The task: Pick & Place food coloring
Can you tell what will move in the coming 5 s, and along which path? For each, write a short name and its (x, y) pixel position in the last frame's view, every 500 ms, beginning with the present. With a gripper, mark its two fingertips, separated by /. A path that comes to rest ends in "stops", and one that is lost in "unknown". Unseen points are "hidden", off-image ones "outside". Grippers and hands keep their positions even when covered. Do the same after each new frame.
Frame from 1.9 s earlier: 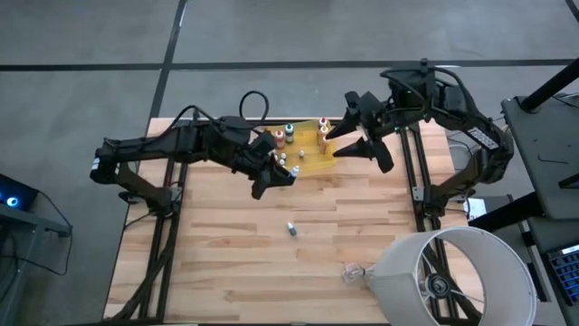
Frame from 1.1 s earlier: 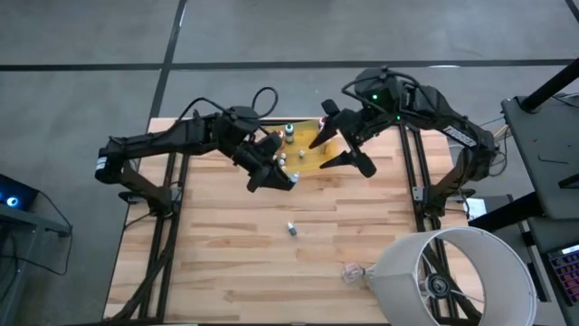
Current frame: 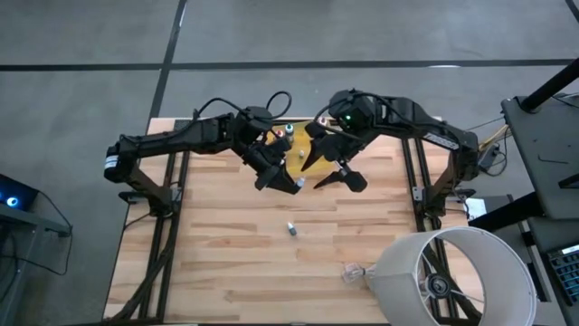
robot's right gripper: (314, 187)/(303, 171) (311, 189)/(300, 174) (310, 193)/(299, 178) (310, 193)/(299, 178) (306, 193)/(297, 181) (306, 193)/(298, 182) (307, 194)/(299, 183) (307, 194)/(299, 183) (308, 194)/(300, 184) stops

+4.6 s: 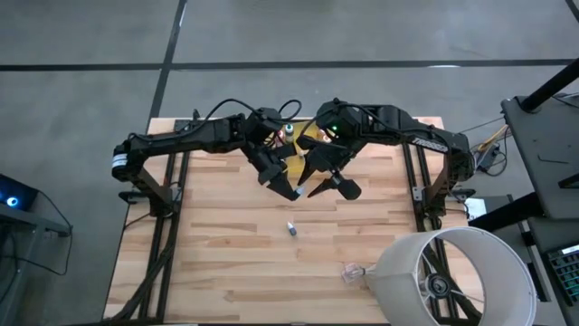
small dark food coloring bottle: (299, 192) (299, 193) (299, 193) (299, 193) (299, 195) (296, 190) (291, 179) (287, 168) (291, 155) (297, 141) hidden
robot's left gripper: (295, 199)/(295, 200) (295, 199)/(295, 200) (295, 199)/(295, 200) (295, 199)/(295, 200) (294, 200)/(292, 202) (280, 191)/(279, 194) (262, 161)/(261, 168) (254, 149)/(254, 157) stops
robot's right gripper: (308, 196)/(300, 186) (305, 195)/(299, 188) (301, 193)/(299, 190) (301, 193)/(299, 190) (301, 193)/(299, 190) (305, 195)/(302, 192) (302, 186)/(301, 183) (294, 165)/(293, 162) (293, 147)/(293, 144) (297, 140)/(297, 138) (298, 133)/(299, 131)

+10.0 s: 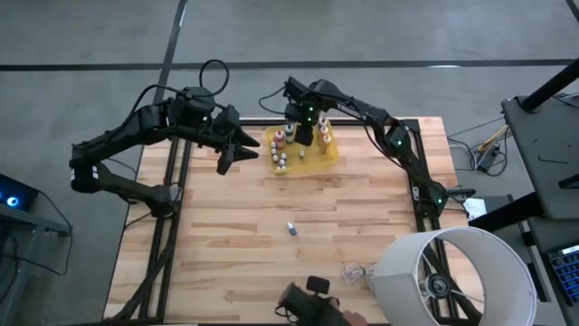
robot's left gripper: (259, 146)/(260, 155) (259, 146)/(260, 155) (259, 146)/(260, 155) (259, 150)/(259, 158) (262, 155)/(261, 163) (277, 182)/(275, 191) (288, 198)/(286, 206) (285, 197)/(282, 206) (284, 206)/(280, 216) (288, 209)/(291, 217) (287, 208)/(295, 209)
robot's right gripper: (302, 135)/(303, 129) (296, 135)/(297, 129) (292, 147)/(293, 140) (301, 159)/(301, 151) (315, 178)/(315, 171) (327, 184)/(327, 177) (329, 185)/(329, 179) (325, 199)/(324, 193) (329, 201)/(329, 195) (333, 202)/(332, 196) (347, 193)/(347, 187)

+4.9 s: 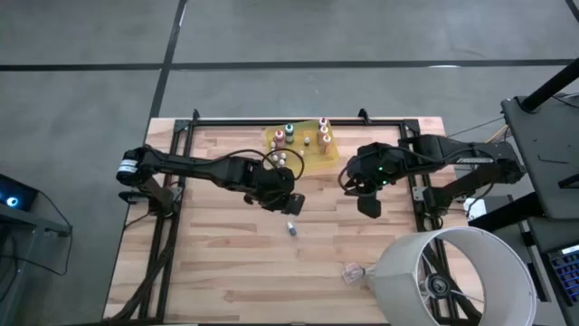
small blue food coloring bottle: (291, 229) (291, 229) (291, 229) hidden hidden hidden hidden hidden hidden hidden (308, 186)
robot's left gripper: (287, 209)/(295, 211) (293, 221)/(302, 220) (285, 225)/(294, 226) (286, 228)/(295, 228) (292, 235)/(300, 233) (290, 232)/(298, 229) (289, 232)/(297, 230) (291, 233)/(295, 232) (301, 229)/(305, 229) (318, 210)/(320, 211) (311, 189)/(312, 191)
robot's right gripper: (344, 194)/(344, 188) (358, 186)/(358, 180) (362, 185)/(362, 179) (362, 185)/(362, 179) (362, 185)/(361, 179) (362, 184)/(361, 179) (360, 184)/(360, 179) (360, 184)/(359, 179) (358, 184)/(358, 178) (353, 182)/(352, 174) (343, 173)/(342, 160)

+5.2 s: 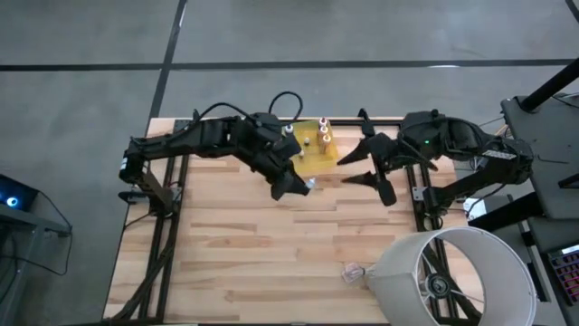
small blue food coloring bottle: (308, 186) (303, 197) (302, 195) (302, 191) (303, 188) (303, 188) (303, 188) (304, 189) (304, 187) (301, 178) (299, 170)
robot's left gripper: (308, 190)/(309, 192) (303, 201)/(303, 203) (301, 200)/(301, 202) (301, 195)/(300, 197) (304, 190)/(303, 192) (303, 191)/(302, 193) (302, 192)/(301, 194) (303, 191)/(302, 193) (294, 187)/(291, 193) (282, 177)/(281, 184) (267, 167)/(267, 170)
robot's right gripper: (341, 178)/(338, 163) (326, 188)/(321, 173) (315, 193)/(308, 178) (313, 199)/(305, 185) (311, 199)/(303, 184) (310, 198)/(302, 184) (304, 193)/(301, 187) (304, 191)/(302, 187) (309, 190)/(307, 187) (309, 177)/(308, 174) (302, 171)/(302, 168)

